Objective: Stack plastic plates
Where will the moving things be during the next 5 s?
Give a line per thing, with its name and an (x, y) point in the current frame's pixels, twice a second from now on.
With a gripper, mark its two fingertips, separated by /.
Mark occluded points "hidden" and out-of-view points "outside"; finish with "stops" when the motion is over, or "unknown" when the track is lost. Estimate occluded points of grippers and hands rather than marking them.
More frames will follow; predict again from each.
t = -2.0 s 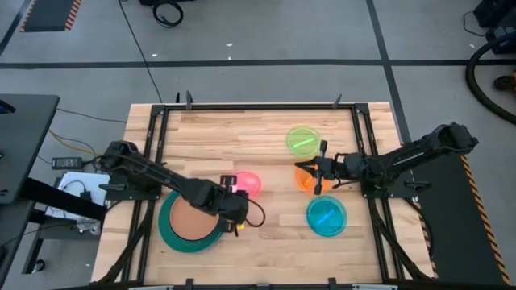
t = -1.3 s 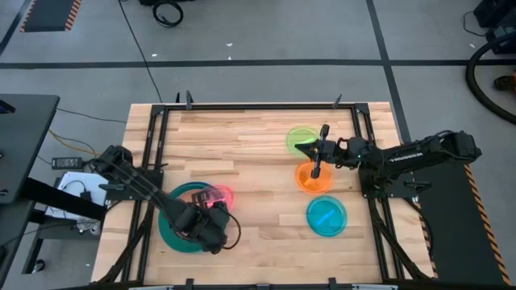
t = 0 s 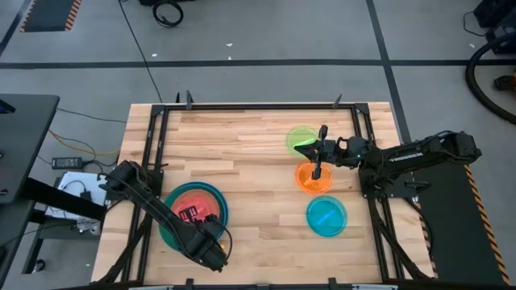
robot's left gripper: (198, 230)/(200, 233) (199, 230)/(201, 236) (208, 228)/(210, 234) (225, 216)/(226, 222) (243, 209)/(243, 215) (266, 201)/(264, 207) (282, 191)/(280, 196) (292, 180)/(290, 184) (297, 176)/(294, 181) (291, 186)/(287, 190) (288, 187)/(284, 191)
robot's right gripper: (295, 147)/(295, 147) (295, 147)/(295, 147) (294, 149)/(294, 149) (294, 160)/(294, 160) (296, 176)/(296, 176) (302, 179)/(302, 179) (320, 171)/(320, 171) (328, 164)/(328, 164) (329, 166)/(329, 166) (320, 172)/(320, 172) (319, 172)/(319, 172)

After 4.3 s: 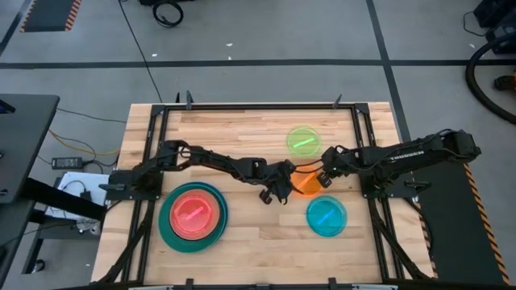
orange plastic plate: (307, 180) (305, 180) (302, 179) (299, 179) (293, 181) (283, 182) (246, 200) (206, 217) (195, 215) stops
robot's left gripper: (291, 184)/(288, 188) (288, 187)/(284, 191) (286, 186)/(284, 187) (284, 189)/(284, 189) (278, 191)/(278, 191) (272, 196)/(272, 196) (244, 217)/(244, 217) (213, 237)/(213, 237) (197, 235)/(197, 235) (199, 230)/(199, 231) (206, 220)/(210, 228)
robot's right gripper: (324, 170)/(324, 170) (319, 172)/(319, 172) (316, 173)/(316, 173) (316, 171)/(316, 171) (315, 160)/(315, 160) (311, 152)/(311, 152) (302, 146)/(302, 146) (292, 143)/(292, 143) (288, 141)/(288, 141) (289, 145)/(289, 145) (292, 145)/(292, 145)

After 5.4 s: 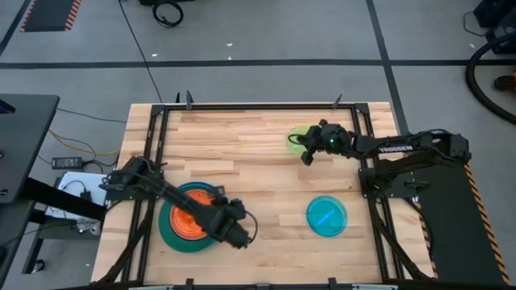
lime green plastic plate: (303, 142) (303, 142) (303, 142) (303, 142) (302, 142) (297, 146) (292, 150) (292, 151) (292, 151) (281, 150) (269, 161)
robot's left gripper: (225, 203)/(226, 211) (258, 176)/(257, 183) (271, 158)/(270, 165) (273, 162)/(270, 168) (274, 167)/(271, 173) (273, 168)/(270, 174) (278, 167)/(275, 173) (284, 160)/(281, 166) (279, 161)/(279, 162) (273, 162)/(273, 162) (266, 172)/(266, 172)
robot's right gripper: (297, 139)/(298, 138) (306, 128)/(309, 126) (314, 127)/(317, 126) (310, 138)/(312, 136) (316, 128)/(319, 126) (307, 144)/(309, 143) (304, 143)/(306, 141) (313, 145)/(315, 142) (311, 147)/(314, 144) (313, 144)/(316, 141) (313, 142)/(316, 140)

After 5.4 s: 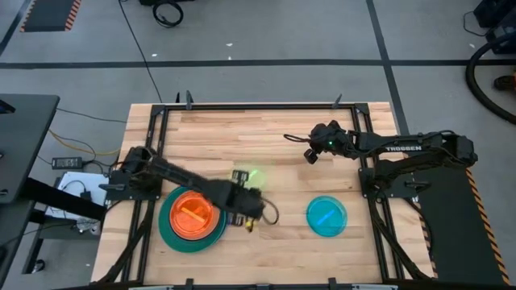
lime green plastic plate: (250, 182) (218, 201) (193, 216) stops
robot's left gripper: (245, 195)/(245, 195) (219, 220)/(219, 220) (199, 237)/(199, 237) (196, 231)/(196, 231) (196, 229)/(199, 235) (217, 220)/(220, 227) (259, 211)/(259, 220) (273, 199)/(271, 207) (277, 197)/(276, 205) (282, 197)/(282, 205) (299, 208)/(295, 215)
robot's right gripper: (307, 140)/(309, 137) (301, 134)/(303, 131) (299, 125)/(301, 122) (299, 122)/(301, 119) (299, 124)/(301, 121) (297, 132)/(299, 129) (299, 152)/(301, 148) (310, 165)/(312, 162) (314, 173)/(316, 170) (317, 168)/(319, 165) (330, 177)/(332, 174)

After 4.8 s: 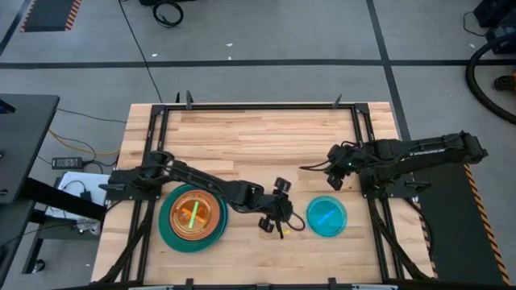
blue plastic plate: (327, 216) (327, 216) (327, 216) (327, 216) (325, 217) (324, 218) (313, 222) (313, 222) (308, 226) (303, 231) (301, 236)
robot's left gripper: (290, 201)/(287, 209) (305, 211)/(300, 217) (310, 214)/(305, 218) (310, 212)/(305, 216) (305, 214)/(300, 219) (287, 210)/(282, 215) (269, 216)/(264, 222) (283, 216)/(278, 221) (290, 218)/(285, 223) (288, 221)/(282, 225) (287, 221)/(281, 224)
robot's right gripper: (325, 172)/(327, 169) (332, 182)/(334, 179) (331, 184)/(333, 181) (335, 188)/(337, 186) (338, 200)/(340, 197) (335, 214)/(336, 210) (306, 212)/(308, 208) (332, 207)/(334, 204) (333, 218)/(334, 215) (321, 218)/(322, 215) (321, 212)/(322, 208)

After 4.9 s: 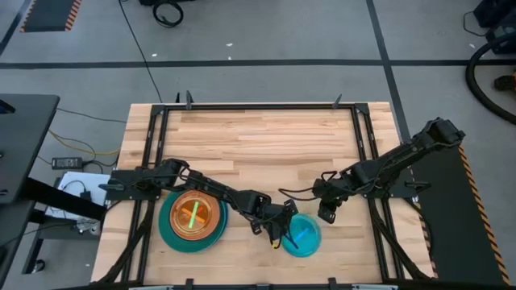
blue plastic plate: (300, 235) (303, 237) (303, 237) (303, 237) (303, 237) (301, 236) (297, 228) (283, 222) (268, 218) (243, 216) (223, 214)
robot's left gripper: (287, 221)/(280, 224) (286, 222)/(280, 224) (289, 229)/(282, 228) (286, 236)/(280, 235) (287, 237)/(283, 236) (283, 236)/(282, 236) (278, 230)/(278, 230) (266, 230)/(266, 230) (254, 231)/(254, 231) (239, 231)/(239, 231) (211, 237)/(211, 237)
robot's right gripper: (320, 213)/(322, 210) (321, 211)/(323, 207) (323, 208)/(324, 205) (321, 206)/(322, 203) (320, 206)/(321, 203) (320, 206)/(321, 203) (319, 193)/(320, 189) (315, 182)/(315, 178) (305, 172)/(305, 168) (302, 165)/(303, 162) (302, 166)/(303, 162)

